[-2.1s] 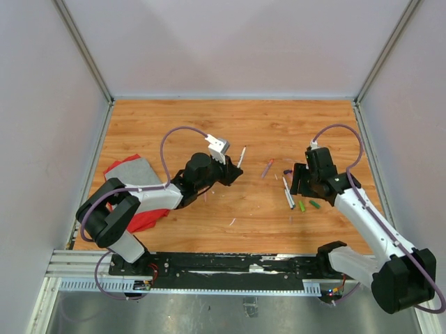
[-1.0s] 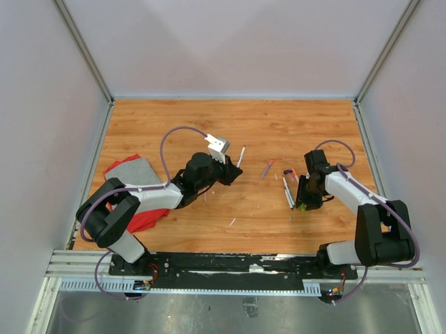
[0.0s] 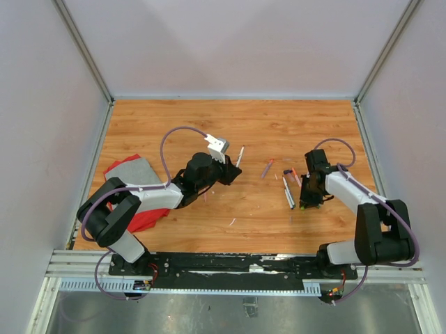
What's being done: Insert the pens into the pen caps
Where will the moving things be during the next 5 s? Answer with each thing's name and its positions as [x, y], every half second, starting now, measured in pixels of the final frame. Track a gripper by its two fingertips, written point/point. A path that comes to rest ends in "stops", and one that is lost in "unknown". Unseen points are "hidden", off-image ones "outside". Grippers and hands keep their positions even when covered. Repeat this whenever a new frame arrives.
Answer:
white pen: [239, 160] [234, 158] [224, 154] [219, 152] stops
light green pen cap: [302, 205] hidden [269, 183] [249, 197] hidden hidden hidden hidden [256, 218] stops
robot's left gripper: [240, 170]/[241, 170] [236, 166]/[237, 167] [227, 164]/[228, 164] [222, 161]/[223, 162] stops
robot's right gripper: [302, 205]/[305, 206] [291, 189]/[294, 189] [265, 182]/[267, 181] [248, 202]/[248, 200] [251, 214]/[249, 212] [256, 217]/[254, 216] [258, 220]/[252, 213] [252, 216]/[247, 201] [241, 201]/[252, 181] [239, 194]/[259, 183] [247, 191]/[269, 193]

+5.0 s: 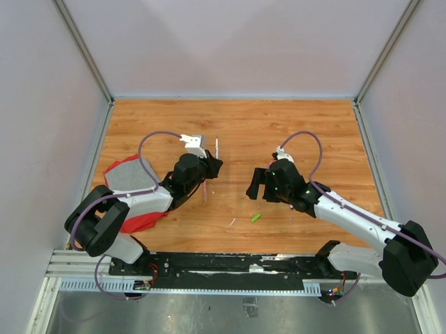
light green pen cap: [256, 218] [256, 218] [256, 218] [256, 218] [256, 218] [256, 218] [254, 217] [251, 214] [248, 207] [250, 194] hidden
robot's right gripper: [248, 192]/[270, 194] [256, 197]/[277, 211] [254, 203]/[274, 218] [252, 207]/[270, 221] [251, 209]/[266, 221] [250, 213]/[263, 222] [251, 214]/[258, 219] [253, 216]/[254, 216] [249, 206]/[250, 206] [247, 193]/[248, 193] [258, 183]/[259, 183]

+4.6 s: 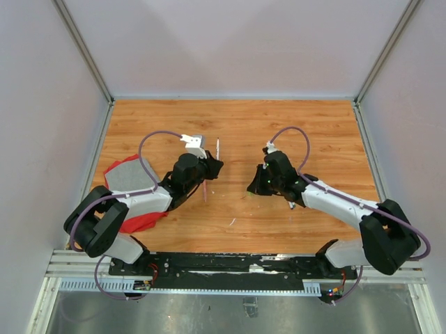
white pen: [217, 152] [223, 155] [229, 156] [235, 159] [242, 163] [244, 165] [246, 166] [247, 167] stops
light green pen cap: [251, 191] hidden hidden [265, 173] [259, 163] [260, 155] [262, 147] stops
robot's left gripper: [221, 162]/[222, 162] [226, 165]/[227, 165] [232, 166]/[233, 166] [237, 169]/[238, 169] [243, 174]/[244, 174] [247, 175]/[248, 176] [247, 176]/[248, 176] [248, 176]/[249, 177] stops
robot's right gripper: [249, 189]/[250, 189] [261, 179]/[263, 179] [263, 175]/[265, 175] [264, 170]/[266, 170] [258, 162]/[259, 162] [258, 152]/[259, 152] [261, 147]/[262, 147] stops

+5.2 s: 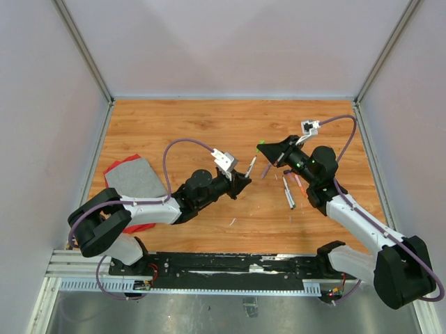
white pen: [249, 169] [249, 169] [249, 169] [249, 169] [248, 173] [248, 173] [248, 173] [248, 173] [248, 173] [245, 179] [241, 186]
light green pen cap: [260, 146] [259, 148] [259, 148] [257, 152] [254, 161] [254, 161] [254, 161] [254, 161] [254, 161] [251, 168] [248, 175]
robot's left gripper: [250, 178]/[251, 179] [250, 178]/[251, 179] [250, 178]/[251, 179] [250, 178]/[251, 179] [249, 180]/[250, 181] [248, 181]/[249, 182] [249, 180]/[250, 181] [249, 180]/[250, 181] [249, 180]/[250, 181] [247, 185]/[248, 186] [243, 192]/[243, 193]
robot's right gripper: [259, 145]/[260, 145] [258, 147]/[259, 147] [258, 148]/[259, 148] [257, 152]/[258, 152] [254, 160]/[254, 160] [250, 168]/[256, 167] [258, 154]/[271, 154] [252, 154]/[258, 153] [251, 153]/[253, 153] [251, 161]/[252, 161] [245, 168]/[247, 168]

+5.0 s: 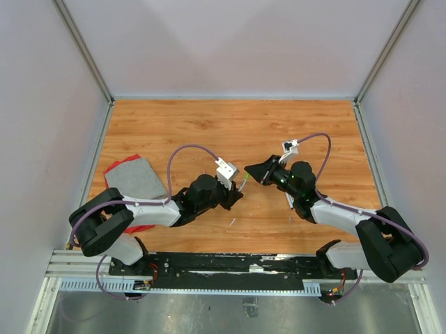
white pen: [241, 186] [239, 190] [237, 191] [247, 174] [245, 155] [235, 162] [222, 177] [215, 186] stops
light green pen cap: [247, 175] [245, 179] [243, 181] [250, 162] [246, 144] hidden hidden hidden hidden hidden hidden
robot's left gripper: [242, 193]/[243, 193] [239, 196]/[240, 196] [236, 200]/[237, 200] [249, 182]/[250, 182] [246, 169]/[247, 169] [227, 184]/[228, 183] [215, 188]/[217, 188] [211, 190]/[217, 190] [212, 190]/[216, 190] [212, 184]/[219, 183] [218, 168]/[226, 170]
robot's right gripper: [245, 169]/[246, 169] [242, 172]/[243, 172] [238, 177]/[240, 177] [244, 166]/[255, 164] [274, 175]/[294, 172] [280, 188]/[304, 188] [280, 191]/[303, 192] [280, 192]/[302, 194] [280, 193]/[302, 194] [280, 193]/[302, 194] [281, 187]/[297, 186]

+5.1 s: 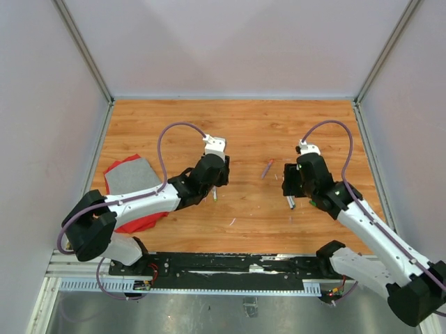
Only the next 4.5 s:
white pen with dark green end: [289, 191] [289, 191] [289, 191] [289, 191] [289, 191] [289, 191] [289, 191] [290, 191] [291, 190] [288, 179]
robot's right gripper: [284, 185]/[299, 185] [293, 192]/[302, 192] [291, 198]/[298, 198] [290, 197]/[296, 197] [290, 196]/[295, 196] [292, 192]/[296, 192] [292, 195]/[296, 195] [291, 197]/[295, 197] [291, 196]/[294, 196] [291, 188]/[293, 188]

